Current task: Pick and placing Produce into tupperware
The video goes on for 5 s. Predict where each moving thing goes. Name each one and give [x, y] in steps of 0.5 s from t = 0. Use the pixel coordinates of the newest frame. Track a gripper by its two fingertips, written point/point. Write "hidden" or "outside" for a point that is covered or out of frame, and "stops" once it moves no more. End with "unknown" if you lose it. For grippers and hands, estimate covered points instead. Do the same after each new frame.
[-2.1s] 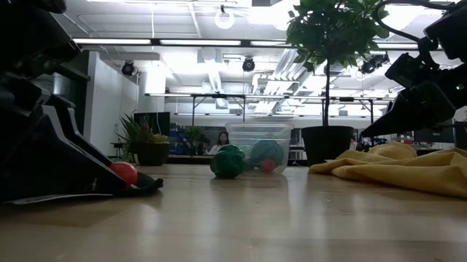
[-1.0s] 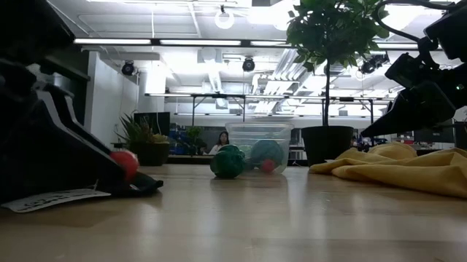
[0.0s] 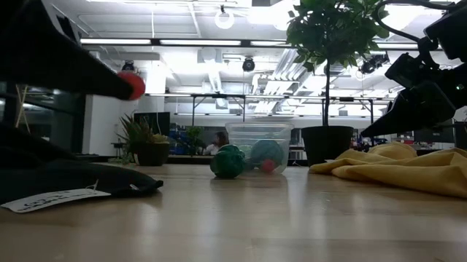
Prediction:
red toy tomato: [130, 86] [149, 28] [169, 0] hidden [186, 8] [185, 45] [200, 57] [221, 88] [238, 106] [249, 116] [247, 128]
robot's left gripper: [139, 94]/[138, 94] [153, 36]/[153, 31] [176, 2]/outside outside [189, 11]/[190, 8] [185, 49]/[186, 47] [201, 62]/[201, 59] [228, 90]/[227, 88] [239, 110]/[239, 108] [251, 121]/[251, 118] [249, 132]/[249, 130]

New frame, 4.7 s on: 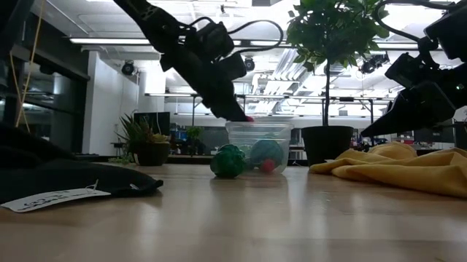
robot's left gripper: [249, 126]/[248, 124] [248, 136]/[248, 135] [250, 134]/[250, 132] [254, 129]/[254, 126] [249, 97]/[250, 93] [232, 67]/[234, 62] [201, 54]/[204, 46] [187, 45]/[189, 33] [172, 53]/[171, 38] [167, 55]/[166, 38] [167, 55]/[166, 38]
robot's right gripper: [362, 134]/[361, 135] [362, 134]/[361, 135] [362, 134]/[361, 135] [362, 134]/[361, 135] [362, 134]/[361, 135] [362, 134]/[361, 135] [362, 134]/[361, 135] [362, 134]/[361, 135] [362, 134]/[361, 135] [346, 96]/[349, 107] [343, 91]/[346, 103]

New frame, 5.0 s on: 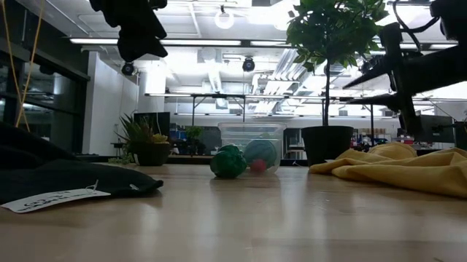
robot's left gripper: [167, 55]/[166, 38] [161, 45]/[159, 26] [144, 54]/[140, 38] [136, 61]/[129, 46] [122, 70]/[112, 58] [117, 73]/[105, 62] [122, 74]/[110, 64] stops
robot's right gripper: [343, 91]/[346, 103] [335, 16]/[332, 31] [300, 16]/[301, 31] [263, 43]/[271, 67] [236, 68]/[263, 95] [231, 45]/[265, 65] [255, 73]/[292, 91] [243, 117]/[283, 133] [245, 159]/[288, 170] [232, 147]/[274, 162] [232, 83]/[269, 102]

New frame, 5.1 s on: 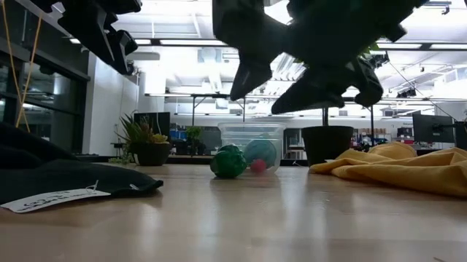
robot's left gripper: [125, 73]/[113, 64] [134, 71]/[125, 63] [134, 71]/[125, 63] [137, 69]/[127, 62] [141, 67]/[132, 59] stops
robot's right gripper: [233, 94]/[270, 110] [229, 114]/[265, 119] [229, 138]/[264, 143] [226, 141]/[261, 145] [222, 145]/[262, 150] [210, 149]/[252, 151] [210, 150]/[251, 154] [210, 158]/[251, 161] [209, 162]/[249, 163] [207, 165]/[246, 165] [207, 170]/[246, 170]

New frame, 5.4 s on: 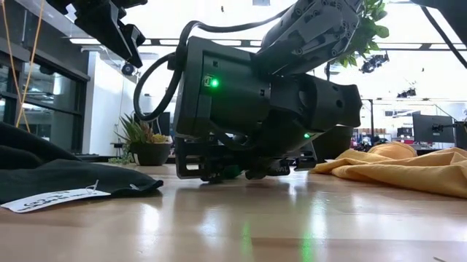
dark green toy vegetable: [228, 163] [226, 163] [226, 154] [226, 130] [226, 102] [232, 49] [248, 33] [249, 51] [252, 71] [254, 82] [252, 94]
robot's left gripper: [141, 67]/[131, 59] [141, 67]/[131, 59] [141, 67]/[131, 59] [142, 67]/[132, 60] [143, 67]/[134, 60] [143, 66]/[135, 58] [152, 56]/[146, 44] stops
robot's right gripper: [210, 170]/[244, 170] [213, 171]/[240, 171] [207, 170]/[233, 173] [201, 159]/[230, 163] [199, 114]/[226, 118] [213, 65]/[238, 70] [237, 37]/[258, 42] [239, 56]/[258, 60] [238, 80]/[258, 86] [245, 91]/[264, 95] [243, 99]/[262, 102]

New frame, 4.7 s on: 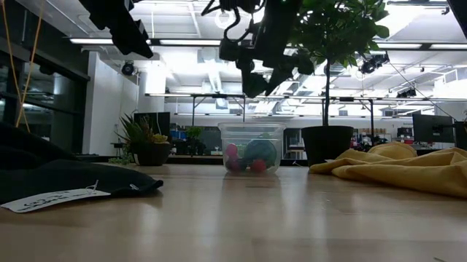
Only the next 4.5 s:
dark green toy vegetable: [255, 84] [251, 101] [248, 115] [247, 121] [246, 123] [243, 128] [240, 135] [237, 140] stops
robot's left gripper: [152, 56]/[145, 45] [151, 57]/[144, 45] [151, 57]/[144, 45] [151, 57]/[144, 45] [151, 57]/[144, 45] [151, 57]/[145, 45] [156, 33]/[149, 21] outside outside outside
robot's right gripper: [246, 93]/[264, 96] [241, 109]/[260, 112] [236, 122]/[256, 126] [237, 129]/[257, 133] [237, 132]/[256, 135] [229, 128]/[253, 133] [235, 102]/[259, 108] [253, 32]/[269, 40] outside outside

